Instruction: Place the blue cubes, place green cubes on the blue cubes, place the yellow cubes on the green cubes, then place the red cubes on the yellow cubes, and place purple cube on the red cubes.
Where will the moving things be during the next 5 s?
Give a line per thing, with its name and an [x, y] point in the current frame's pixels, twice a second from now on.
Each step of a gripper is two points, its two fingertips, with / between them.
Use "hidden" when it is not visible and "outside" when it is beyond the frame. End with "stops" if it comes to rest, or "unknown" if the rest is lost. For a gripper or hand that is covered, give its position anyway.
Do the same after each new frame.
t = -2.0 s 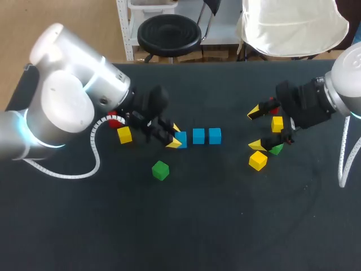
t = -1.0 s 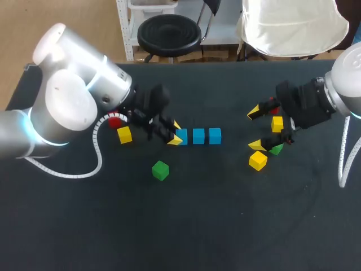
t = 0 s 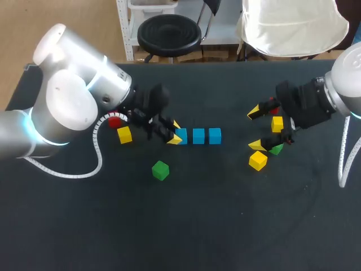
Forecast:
robot's left gripper: [180, 133]/[180, 140] [179, 133]/[179, 141] [180, 131]/[179, 139] [180, 132]/[179, 140] [180, 132]/[180, 140] [180, 132]/[180, 140] [180, 122]/[181, 144] [172, 115]/[173, 139] [172, 114]/[173, 139] [174, 114]/[174, 138] [170, 104]/[170, 127]

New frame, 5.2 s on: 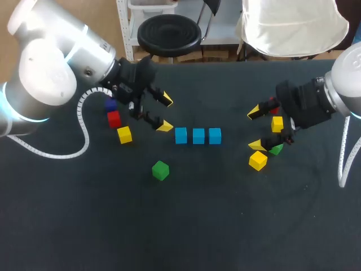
green cube: [275, 146] [275, 146] [275, 146] [275, 146] [275, 146] [275, 146] [275, 146] [275, 146] [275, 146] [273, 144] [267, 140]
robot's left gripper: [170, 104]/[170, 127] [158, 98]/[160, 120] [153, 94]/[155, 117] stops
robot's right gripper: [251, 145]/[250, 118] [251, 145]/[250, 118] [251, 145]/[250, 118] [253, 149]/[249, 120] [294, 155]/[279, 126] [296, 156]/[277, 129] [288, 153]/[267, 128] [290, 150]/[265, 130] [286, 150]/[264, 131] [277, 147]/[269, 139] [267, 140]/[261, 132]

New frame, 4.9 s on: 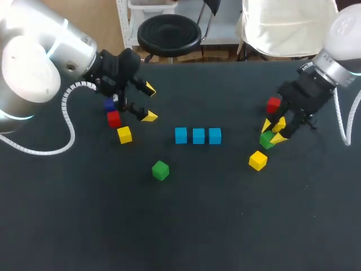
green cube: [268, 139] [261, 141] [254, 142] [254, 142] [253, 141] [252, 140] [251, 139] [250, 138] [247, 132] [231, 126] [227, 126]
robot's right gripper: [272, 142]/[265, 134] [255, 140]/[253, 131] [257, 146]/[253, 125] [265, 151]/[257, 124] [263, 145]/[256, 124] [257, 142]/[252, 128] [257, 147]/[249, 126] [254, 140]/[251, 131] [251, 134]/[249, 125] [234, 129]/[233, 120] [230, 129]/[229, 119]

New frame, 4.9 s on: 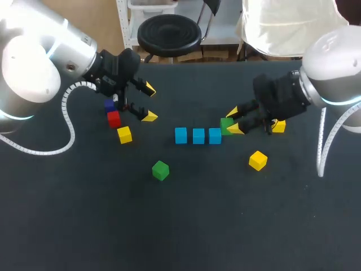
green cube: [227, 126] [225, 125] [209, 127] [207, 126] [211, 130] [210, 130] [210, 130] stops
robot's right gripper: [230, 129]/[229, 119] [227, 127]/[227, 118] [211, 130]/[210, 120] [209, 129]/[209, 120] [213, 133]/[213, 124] [212, 132]/[212, 123] stops

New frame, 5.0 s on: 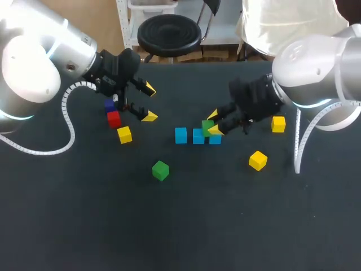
robot's right gripper: [211, 131]/[210, 122] [211, 131]/[210, 122] [211, 131]/[210, 123] [210, 132]/[209, 123] [210, 131]/[209, 122] [210, 134]/[209, 119] [216, 137]/[216, 111] [230, 137]/[228, 109] [239, 136]/[234, 109] [239, 137]/[234, 110] [241, 134]/[234, 108]

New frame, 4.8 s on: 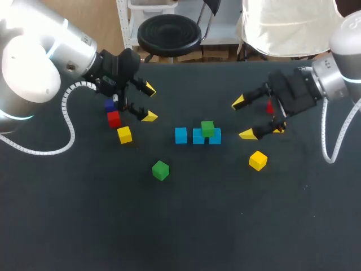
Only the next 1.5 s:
robot's left gripper: [153, 94]/[155, 117] [153, 94]/[155, 117] [154, 109]/[147, 137] [141, 116]/[133, 143]

